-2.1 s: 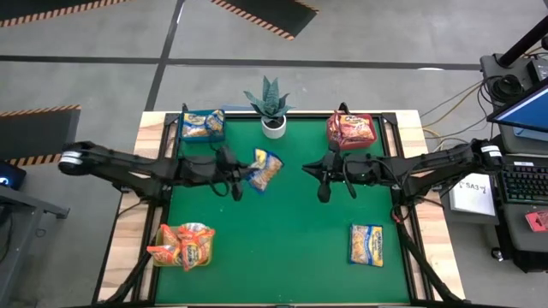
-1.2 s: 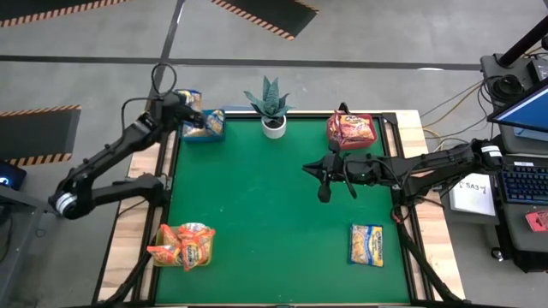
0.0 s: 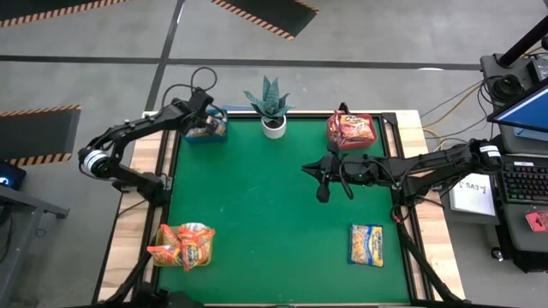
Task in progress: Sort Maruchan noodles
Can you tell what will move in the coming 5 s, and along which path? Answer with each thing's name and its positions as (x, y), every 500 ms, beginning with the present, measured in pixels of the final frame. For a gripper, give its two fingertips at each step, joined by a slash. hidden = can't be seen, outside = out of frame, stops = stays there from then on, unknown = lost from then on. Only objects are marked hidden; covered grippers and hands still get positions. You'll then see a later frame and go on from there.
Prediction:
blue Maruchan noodle packet: (366, 245) (366, 245) (366, 245) (366, 245) (366, 245) (366, 245) (366, 245) (362, 243) (342, 234) (280, 214) (268, 208)
robot's left gripper: (197, 115)/(200, 116) (197, 113)/(202, 116) (200, 127)/(202, 128) (189, 112)/(191, 113) (192, 122)/(194, 123) (197, 116)/(198, 117) (230, 154)/(232, 155) (244, 178)/(244, 180) (246, 178)/(246, 180) (249, 181)/(250, 183) (255, 186)/(256, 187)
robot's right gripper: (302, 169)/(302, 168) (302, 169)/(302, 168) (302, 169)/(302, 168) (302, 169)/(302, 168) (302, 169)/(302, 168) (303, 172)/(303, 171) (299, 208)/(299, 207) (360, 244)/(360, 244) (343, 239)/(343, 238) (290, 218)/(290, 217) (273, 209)/(273, 208)

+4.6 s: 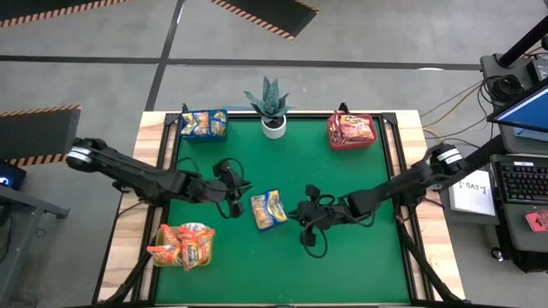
blue Maruchan noodle packet: (268, 210) (268, 208) (269, 206) (270, 206) (271, 205) (272, 204) (269, 197) (232, 150) (203, 117) (197, 114) (199, 118)
robot's left gripper: (251, 183)/(252, 185) (255, 186)/(256, 189) (254, 192)/(258, 199) (253, 196)/(262, 205) (262, 198)/(270, 205) (265, 200)/(265, 201) (265, 192)/(265, 192) (241, 154)/(241, 154) (191, 112)/(192, 112) (190, 108)/(191, 108) (195, 116)/(196, 116)
robot's right gripper: (288, 216)/(288, 215) (272, 208)/(272, 207) (280, 208)/(280, 207) (282, 209)/(282, 209) (281, 209)/(281, 209) (281, 206)/(281, 205) (287, 194)/(287, 193) (291, 182)/(291, 181) stops

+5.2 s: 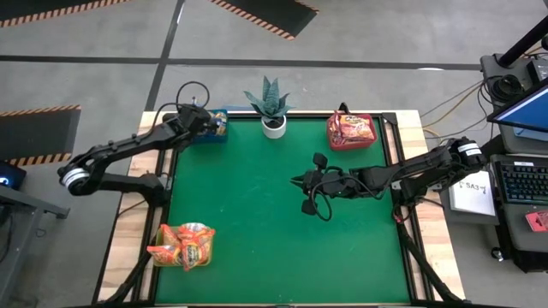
robot's left gripper: (194, 117)/(197, 117) (183, 118)/(193, 120) (195, 103)/(205, 105) (202, 108)/(202, 108) (203, 117)/(204, 117) (200, 120)/(200, 120) (200, 116)/(200, 116) (191, 123)/(191, 123) (194, 119)/(194, 119) (217, 137)/(217, 137) (215, 157)/(215, 157)
robot's right gripper: (291, 181)/(291, 180) (291, 181)/(291, 180) (291, 181)/(292, 180) (291, 181)/(292, 180) (292, 181)/(292, 180) (292, 181)/(292, 180) (292, 181)/(292, 180) (292, 181)/(292, 180) (292, 181)/(292, 180) (291, 193)/(291, 192) (308, 186)/(308, 185)

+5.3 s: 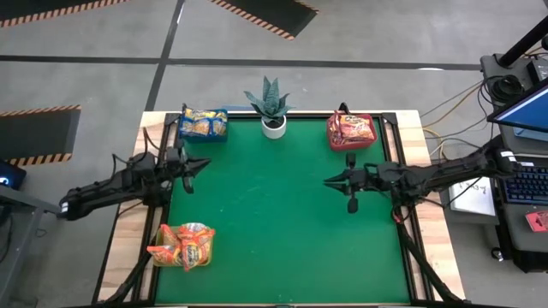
robot's right gripper: (323, 183)/(323, 182) (342, 180)/(342, 179) (349, 175)/(349, 174) stops

